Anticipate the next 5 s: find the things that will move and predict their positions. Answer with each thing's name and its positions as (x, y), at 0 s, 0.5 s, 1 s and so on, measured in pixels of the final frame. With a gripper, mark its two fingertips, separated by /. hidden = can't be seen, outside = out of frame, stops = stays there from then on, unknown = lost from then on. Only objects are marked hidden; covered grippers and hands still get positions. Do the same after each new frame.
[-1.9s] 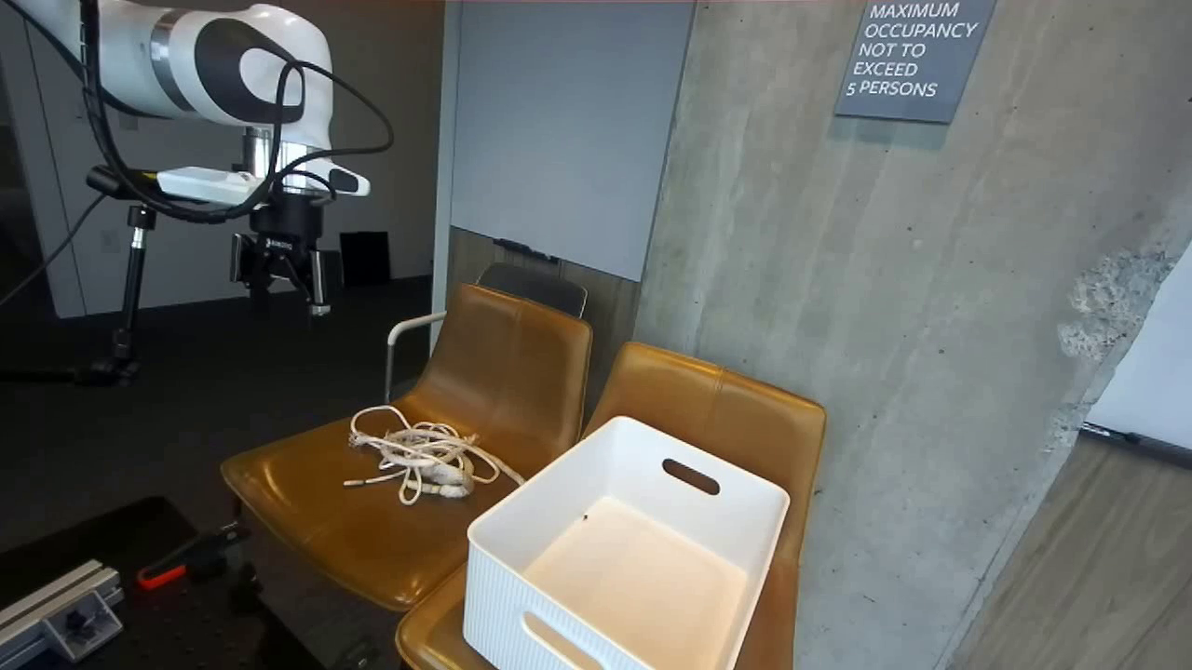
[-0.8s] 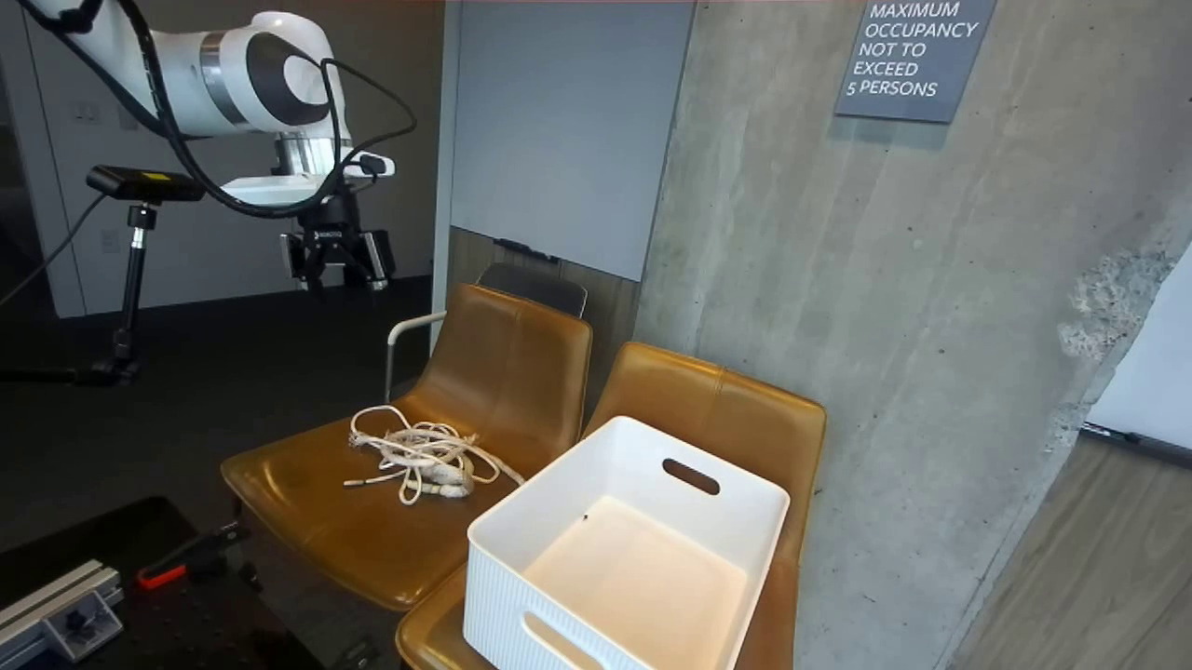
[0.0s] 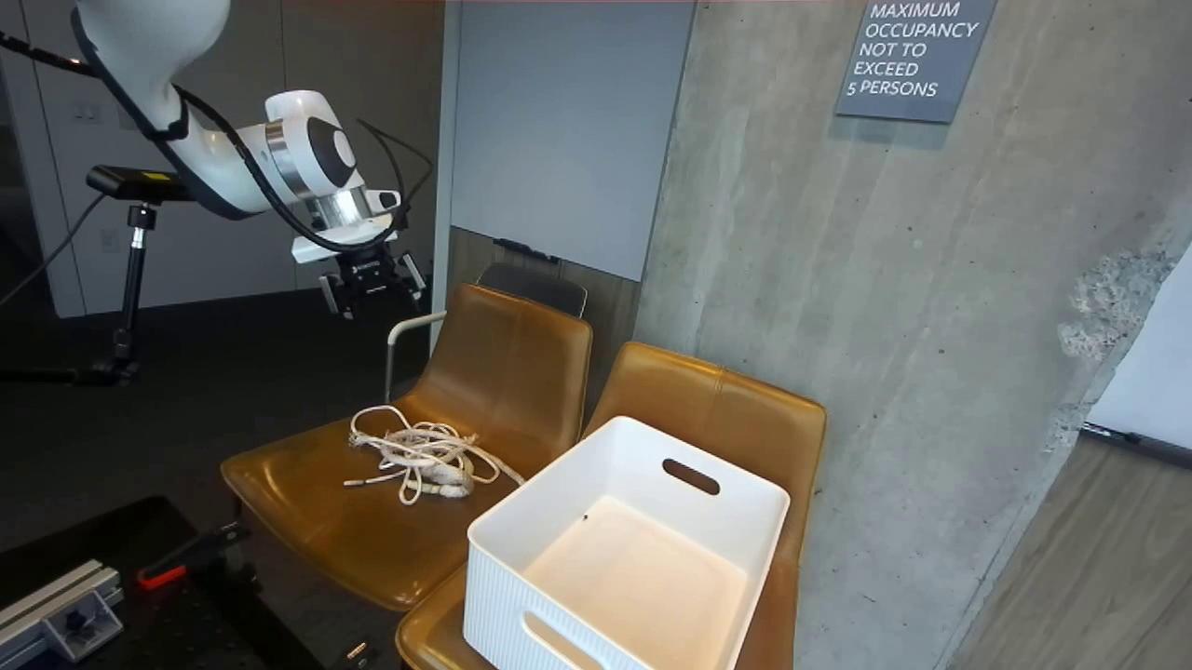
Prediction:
thin white cord: (414, 452) (414, 452) (414, 452) (418, 457) (422, 456) (424, 441) (461, 403) (529, 350) (612, 274) (681, 261) (713, 272)
short thick white rope: (434, 469) (434, 469) (434, 469) (434, 472) (434, 471) (432, 444) (466, 388) (556, 328) (662, 239) (751, 214) (787, 225)
long thick white rope: (473, 473) (473, 473) (473, 473) (473, 474) (473, 475) (470, 472) (477, 459) (484, 474) (466, 510) stops
black two-finger robot gripper: (356, 329)/(414, 313) (381, 401)/(437, 384) (402, 452)/(454, 437) (407, 474)/(452, 463) (417, 470)/(436, 466) (416, 425)/(429, 423) (454, 358)/(467, 356) (535, 274)/(549, 270) (631, 168)/(646, 164) (714, 140)/(732, 135) (753, 151)/(772, 147)

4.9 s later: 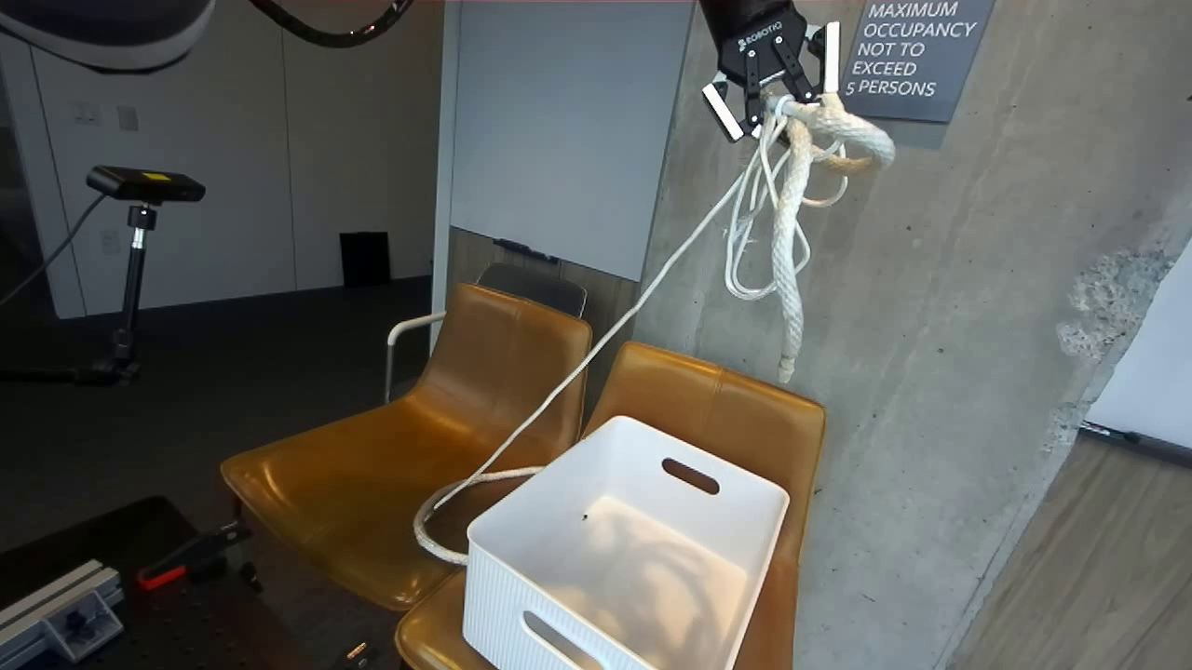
thin white cord: (732, 251) (665, 331) (670, 417) (655, 480) (637, 533) (628, 560) stops
short thick white rope: (816, 195) (712, 305) (697, 409) (676, 485) (650, 557) (637, 596) stops
black two-finger robot gripper: (775, 119)/(795, 113) (696, 239)/(713, 237) (685, 339)/(702, 339) (671, 414)/(689, 414) (617, 399)/(668, 396) (527, 382)/(598, 372) (416, 396)/(483, 380) (371, 477)/(439, 460) (399, 514)/(464, 493) (416, 533)/(476, 514) (432, 525)/(471, 514)

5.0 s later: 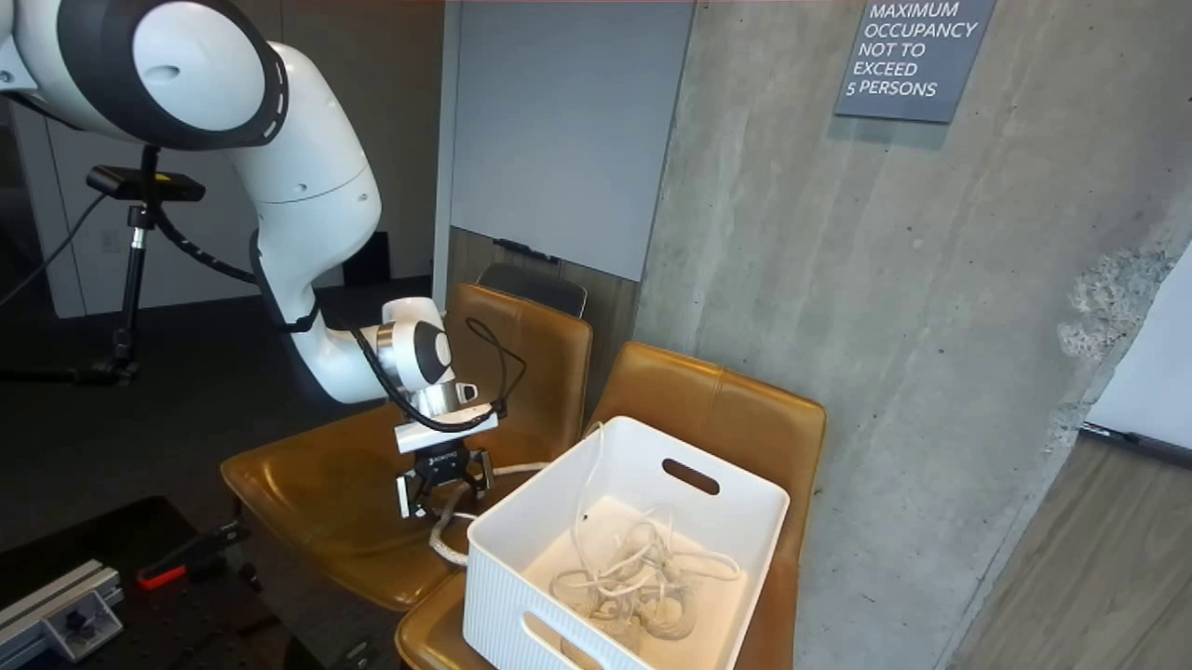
long thick white rope: (477, 510) (489, 503) (529, 456) (605, 367) (683, 342) (683, 398) (617, 445) (561, 466) (590, 476) (610, 529) (613, 573)
black two-finger robot gripper: (432, 525)/(471, 514) (456, 504)/(471, 500) (503, 415)/(518, 409) (598, 301)/(613, 294) (668, 247)/(684, 240) (665, 290)/(682, 283) (615, 347)/(633, 340) (570, 380)/(588, 375) (589, 379)/(610, 372) (603, 383)/(640, 371) (564, 379)/(621, 358)

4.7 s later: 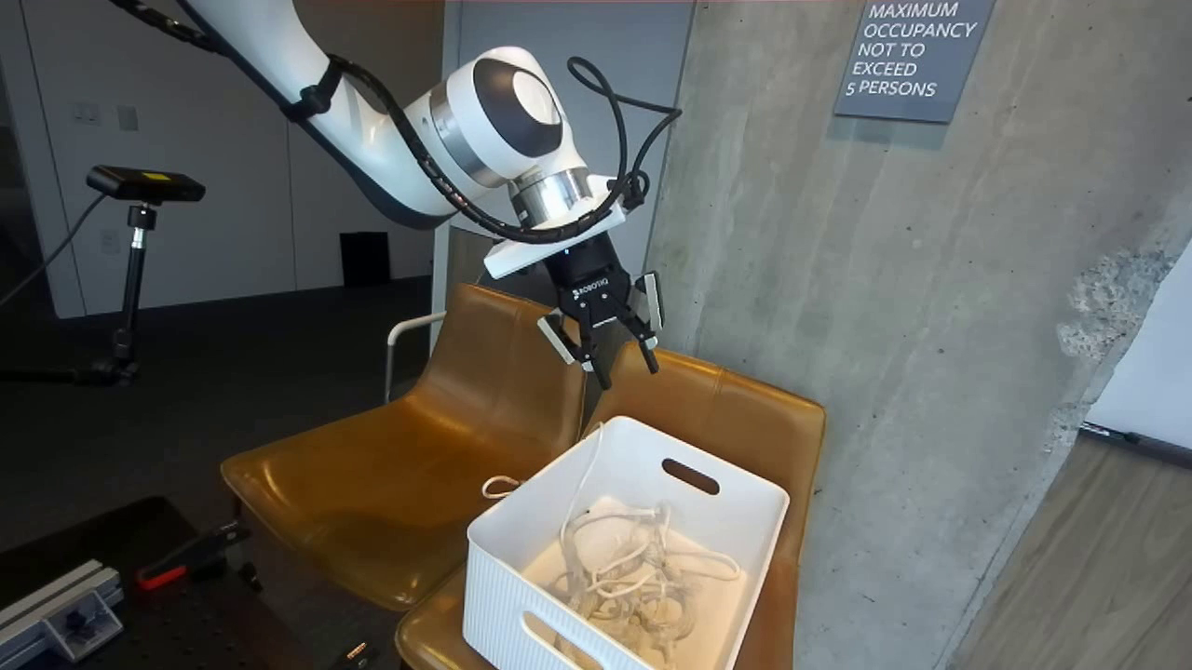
black two-finger robot gripper: (607, 387)/(656, 370) (527, 371)/(591, 348) (460, 396)/(519, 381) (449, 439)/(505, 433) (459, 472)/(509, 468) (469, 476)/(504, 474) (479, 481)/(499, 479) (504, 451)/(513, 449) (557, 354)/(565, 350) (580, 370)/(595, 366) (591, 428)/(616, 423)

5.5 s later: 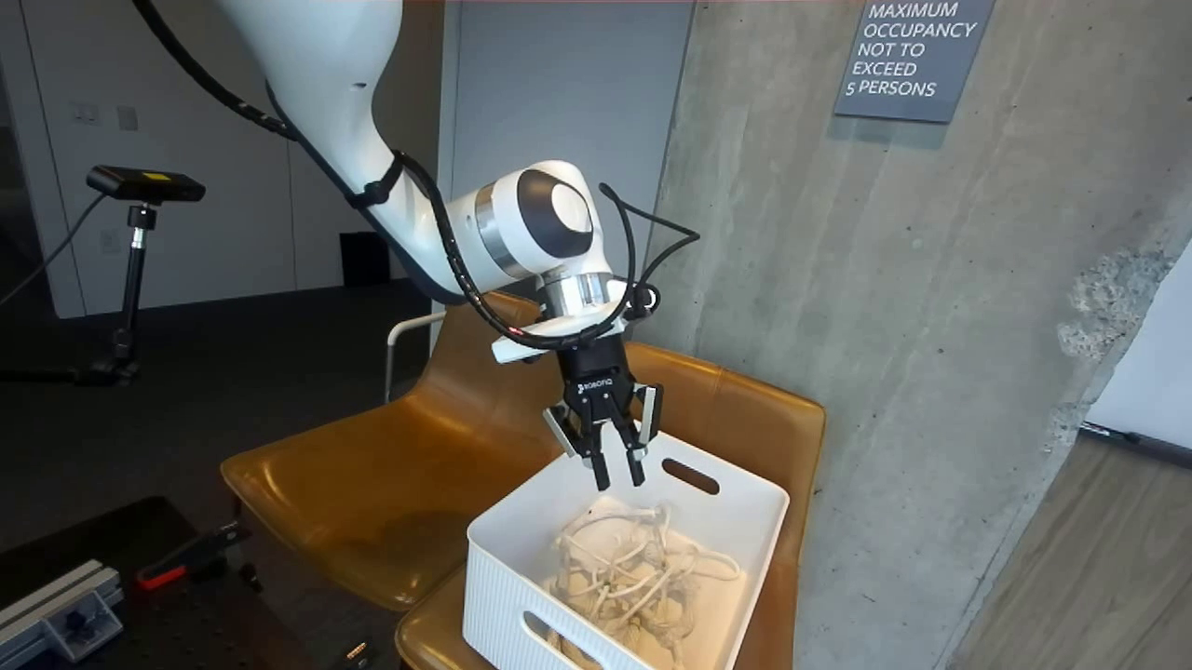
black two-finger robot gripper: (603, 490)/(639, 484) (594, 436)/(650, 424) (584, 383)/(662, 363) (595, 389)/(666, 365) (608, 403)/(669, 377) (621, 418)/(672, 388) (629, 484)/(677, 453) (636, 554)/(682, 521) (639, 585)/(682, 552) (641, 607)/(681, 575) (639, 613)/(674, 584)

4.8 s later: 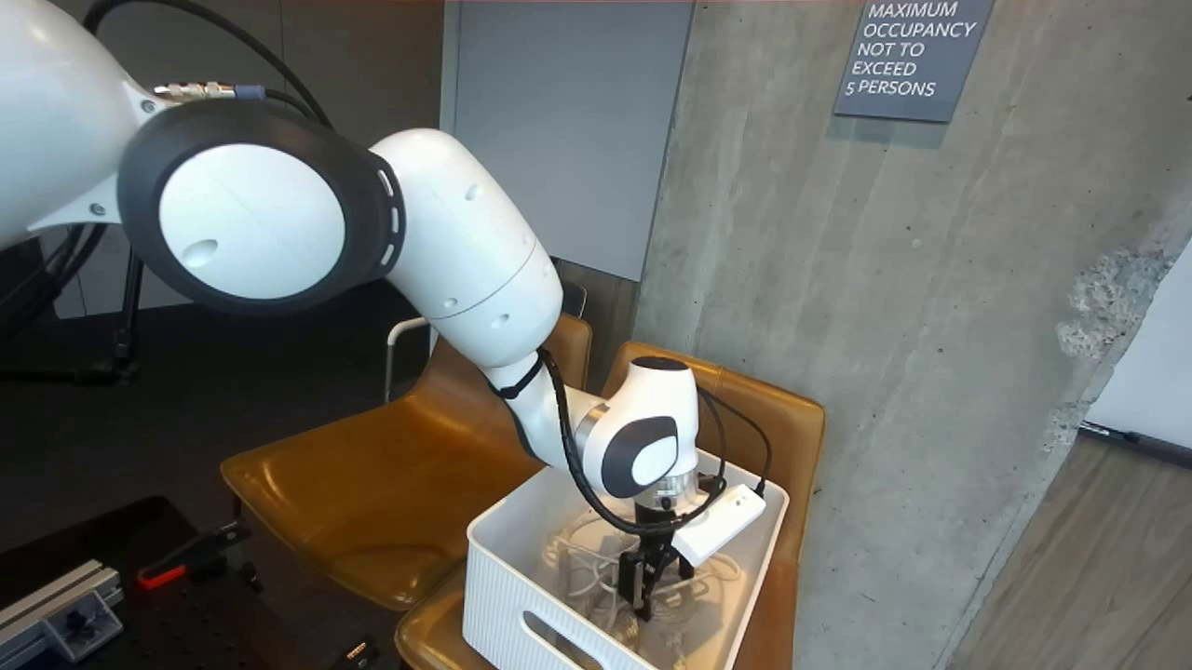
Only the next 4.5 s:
thin white cord: (637, 577) (633, 570) (629, 563) (627, 559) (629, 561) (631, 556) (627, 529) (622, 503) (592, 477) (561, 451)
short thick white rope: (637, 596) (629, 590) (620, 584) (617, 582) (624, 584) (628, 578) (620, 534) (599, 467) (511, 413) (422, 359)
black two-finger robot gripper: (643, 620)/(680, 588) (634, 603)/(666, 578) (626, 586)/(652, 569) (624, 577)/(646, 564) (634, 584)/(654, 571) (642, 576)/(661, 563) (639, 500)/(655, 491) (618, 400)/(635, 391) (529, 347)/(545, 339) (439, 293)/(455, 287)

